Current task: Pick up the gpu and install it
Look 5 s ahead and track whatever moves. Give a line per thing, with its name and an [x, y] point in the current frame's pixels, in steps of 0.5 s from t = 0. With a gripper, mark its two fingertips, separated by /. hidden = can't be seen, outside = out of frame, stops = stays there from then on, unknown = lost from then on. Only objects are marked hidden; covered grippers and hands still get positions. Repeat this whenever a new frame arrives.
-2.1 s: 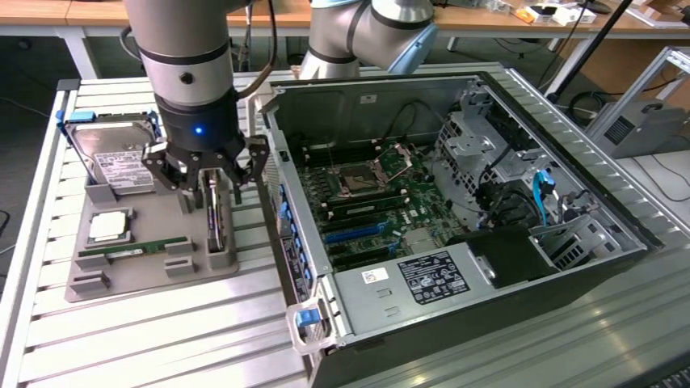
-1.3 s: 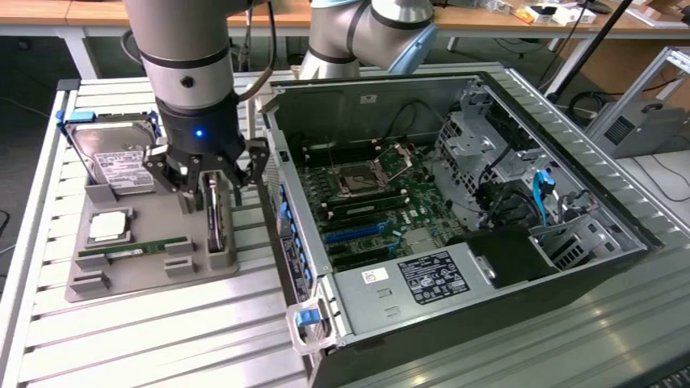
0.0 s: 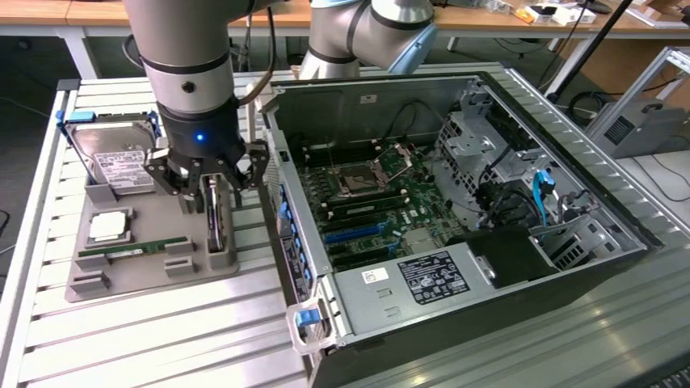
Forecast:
gripper: [237, 203]/[203, 207] [237, 204]/[203, 208] [237, 205]/[203, 209] [234, 203]/[200, 207] [232, 201]/[199, 205] [231, 197]/[198, 201] [230, 199]/[198, 202] [230, 200]/[198, 204] [223, 202]/[206, 204] stops

